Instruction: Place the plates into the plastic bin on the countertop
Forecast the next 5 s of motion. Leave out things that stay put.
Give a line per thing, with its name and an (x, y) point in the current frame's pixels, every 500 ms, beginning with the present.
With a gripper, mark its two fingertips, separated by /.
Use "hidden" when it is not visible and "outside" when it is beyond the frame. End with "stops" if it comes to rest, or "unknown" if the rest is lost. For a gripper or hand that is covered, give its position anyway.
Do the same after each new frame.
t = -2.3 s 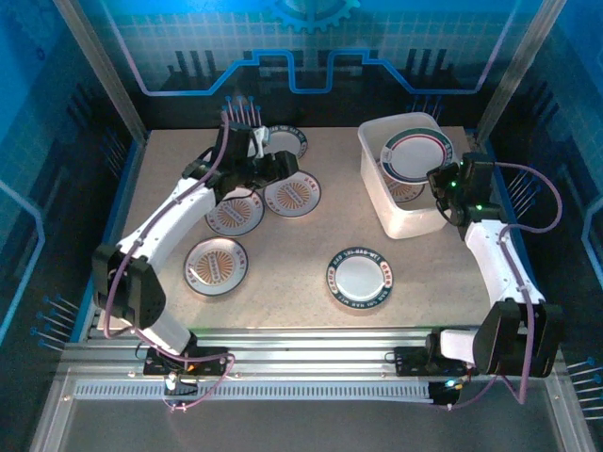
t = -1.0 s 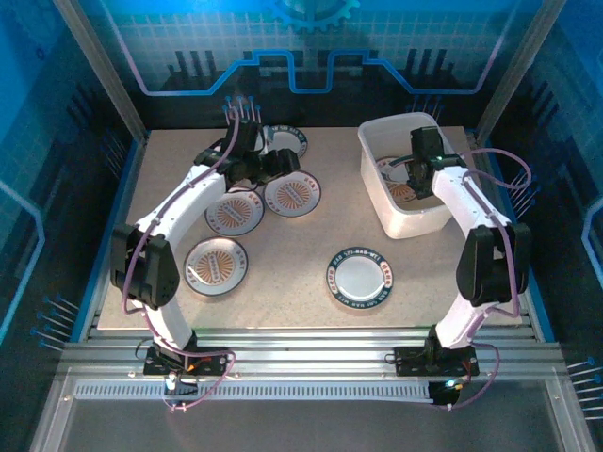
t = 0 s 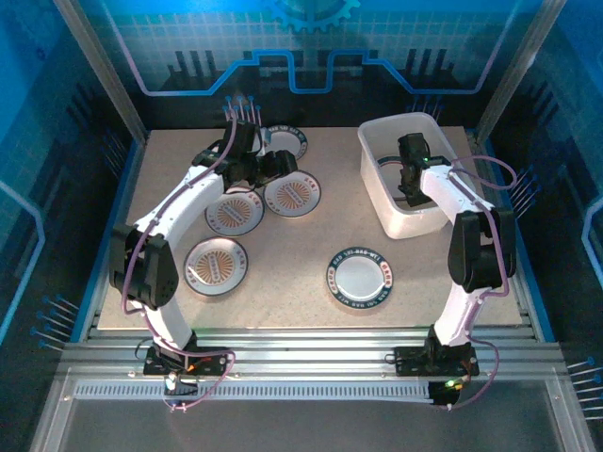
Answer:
robot's left gripper: (277, 175)/(294, 167) (275, 182)/(292, 174) (275, 203)/(293, 196) (302, 226)/(320, 223) (313, 244)/(331, 242) (318, 249)/(336, 246) (326, 256)/(343, 255) (329, 262)/(343, 261) (332, 265)/(343, 264) stops
robot's right gripper: (413, 179)/(418, 197) (412, 168)/(423, 196) (414, 161)/(435, 185) (412, 200)/(432, 214) (401, 239)/(418, 250) (397, 245)/(413, 255) (397, 249)/(412, 259) (397, 251)/(411, 261) (398, 252)/(411, 262) (400, 255)/(412, 264) (402, 255)/(413, 264)

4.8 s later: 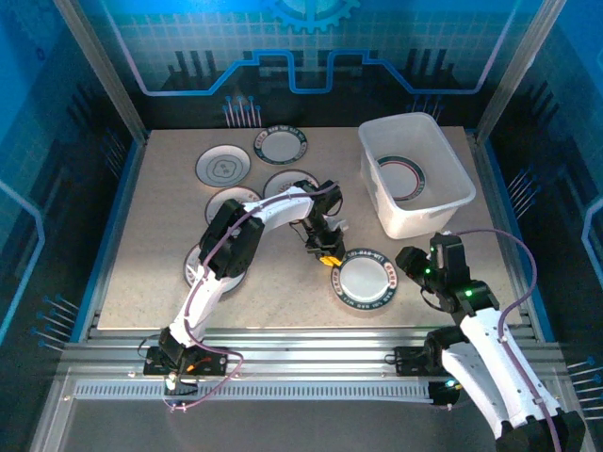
white plate with lettered green rim: (364, 279) (363, 276) (359, 272) (343, 244) (342, 213) (348, 199) (356, 205) (356, 206) (358, 208) (360, 201) (367, 180)
robot's left gripper: (335, 265)/(339, 265) (336, 266)/(338, 266) (331, 261)/(331, 261) (314, 239)/(315, 239) (307, 209)/(308, 209) (314, 199)/(314, 199) (322, 203)/(323, 203) (321, 207)/(321, 207) (315, 211)/(324, 208) (304, 203)/(320, 198) (279, 191)/(297, 183)
robot's right gripper: (401, 255)/(412, 264) (405, 256)/(416, 264) (408, 255)/(419, 263) (410, 246)/(422, 255) (392, 227)/(404, 234) (377, 222)/(388, 228) (377, 224)/(384, 230) (382, 223)/(383, 224) (383, 223)/(384, 223) (385, 219)/(385, 220) (390, 193)/(390, 194)

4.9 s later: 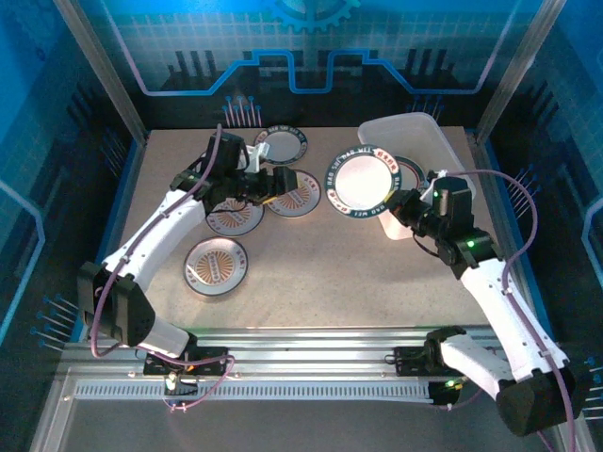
white plate with lettered green rim: (364, 182) (380, 175) (396, 168) (413, 161) (409, 166) (405, 172) (400, 177) stops
robot's left gripper: (281, 193)/(299, 185) (278, 190)/(296, 180) (281, 193)/(299, 180) (289, 175)/(307, 162) (285, 181)/(305, 169) (282, 183)/(302, 171) (281, 183)/(300, 172) (276, 193)/(296, 181) (273, 202)/(293, 190) (270, 218)/(290, 206) (271, 219)/(290, 206)
robot's right gripper: (389, 198)/(389, 198) (409, 170)/(410, 171) (427, 167)/(427, 167) (427, 176)/(428, 177) (420, 175)/(420, 176) (414, 181)/(414, 182) (409, 177)/(414, 193) (405, 164)/(417, 193) (404, 154)/(420, 182) (402, 156)/(425, 182) (382, 196)/(407, 213)

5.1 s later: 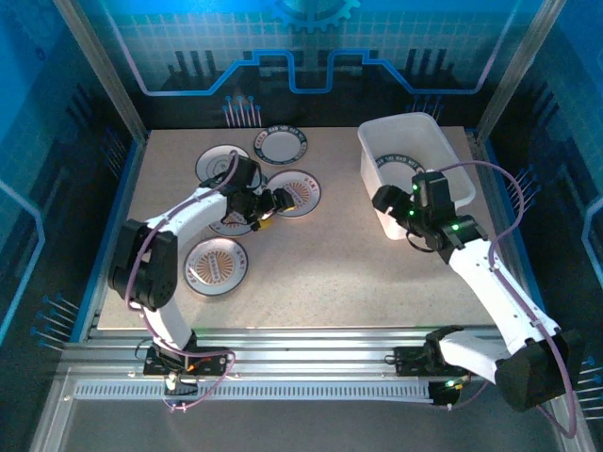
white plate with orange sunburst: (292, 193) (292, 193) (293, 193) (296, 191) (301, 190) (307, 189) (311, 194) (316, 203) (319, 213) (321, 220) (323, 224)
robot's left gripper: (272, 221)/(292, 208) (273, 224)/(292, 211) (275, 218)/(289, 205) (281, 214)/(289, 205) (285, 212)/(288, 209) (287, 209)/(288, 209) (289, 209)/(290, 209) (293, 210)/(293, 210) (291, 218)/(292, 218) (293, 219)/(294, 219) (294, 226)/(294, 226)
robot's right gripper: (380, 197)/(405, 213) (371, 201)/(394, 214) (371, 201)/(392, 213) (372, 205)/(393, 216) (375, 207)/(394, 217) (377, 213)/(395, 222) (379, 213)/(395, 222) (375, 214)/(390, 222) (358, 220)/(374, 227) (353, 223)/(369, 230) (351, 225)/(366, 231)

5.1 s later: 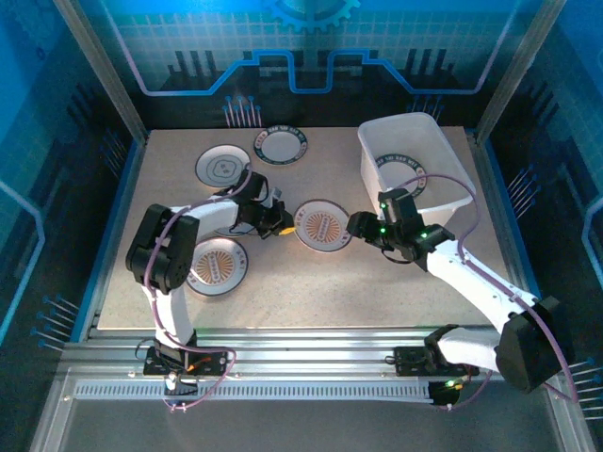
white plate with orange sunburst: (323, 225) (323, 227) (323, 228) (327, 227) (328, 223) (329, 215) (331, 208) (335, 204) (340, 206) (343, 207) (346, 205)
robot's left gripper: (294, 228)/(295, 228) (293, 232)/(297, 229) (289, 237)/(300, 229) (297, 230)/(307, 224) (301, 230)/(302, 230) (298, 223)/(299, 223) (299, 210)/(300, 210) (303, 206)/(303, 206) (310, 211)/(310, 211) stops
robot's right gripper: (351, 224)/(366, 231) (352, 228)/(367, 235) (355, 228)/(369, 235) (357, 227)/(372, 234) (360, 227)/(374, 235) (363, 229)/(378, 236) (362, 225)/(376, 233) (354, 222)/(368, 230) (359, 219)/(369, 226) (366, 220)/(377, 227) (368, 218)/(375, 224)

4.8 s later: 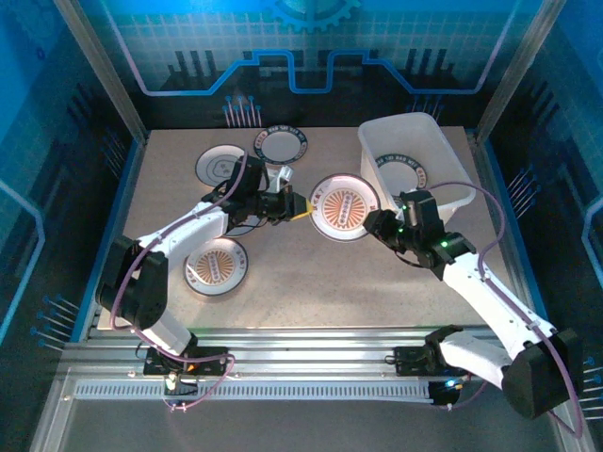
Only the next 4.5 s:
white plate with orange sunburst: (345, 207) (347, 202) (349, 197) (356, 186) (374, 169) (405, 151) (415, 157) (410, 161) (406, 172) (401, 175)
robot's left gripper: (311, 210)/(311, 210) (312, 210)/(312, 210) (313, 204)/(315, 203) (310, 196)/(321, 189) (299, 177)/(314, 168) (292, 175)/(311, 166) (286, 176)/(306, 166) (273, 178)/(293, 167) (260, 184)/(278, 172) (259, 185)/(277, 172)
robot's right gripper: (367, 221)/(376, 228) (371, 221)/(374, 224) (376, 213)/(377, 213) (382, 206)/(382, 206) (399, 186)/(400, 187) (428, 167)/(428, 168) (428, 175)/(429, 176) (422, 174)/(422, 175) (416, 180)/(416, 180) (414, 180)/(415, 186)

